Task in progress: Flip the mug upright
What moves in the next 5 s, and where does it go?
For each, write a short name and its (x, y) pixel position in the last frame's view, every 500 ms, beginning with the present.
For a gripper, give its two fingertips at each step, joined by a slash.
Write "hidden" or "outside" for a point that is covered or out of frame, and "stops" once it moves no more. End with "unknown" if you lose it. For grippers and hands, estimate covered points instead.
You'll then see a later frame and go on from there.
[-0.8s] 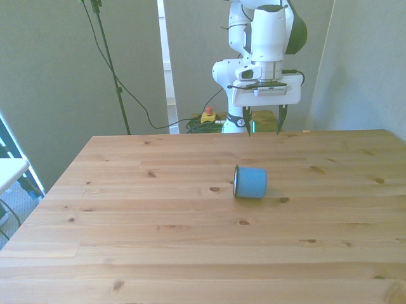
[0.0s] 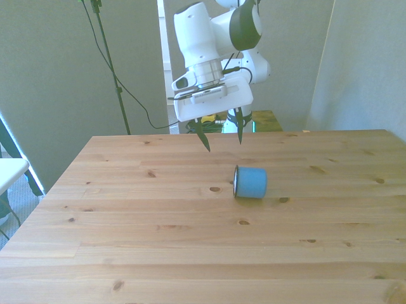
blue enamel mug: (250, 182) (250, 182) (250, 182) (250, 182) (250, 182) (250, 183) (251, 183) (252, 181) (255, 175) (258, 170) (258, 161)
gripper: (211, 147)/(239, 140) (222, 177)/(247, 162) (243, 179)/(264, 159) (248, 183)/(269, 162) (249, 188)/(266, 166) (256, 185)/(272, 161) (256, 181)/(271, 157) (258, 177)/(269, 161) (262, 170)/(264, 167) (262, 165)/(262, 165) (288, 134)/(288, 134)

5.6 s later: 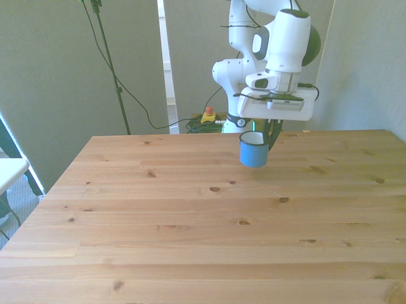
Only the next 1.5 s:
blue enamel mug: (254, 149) (246, 164) (245, 171) (246, 172)
gripper: (267, 146)/(267, 146) (260, 163)/(260, 163) (259, 169)/(259, 169) (259, 169)/(261, 169)

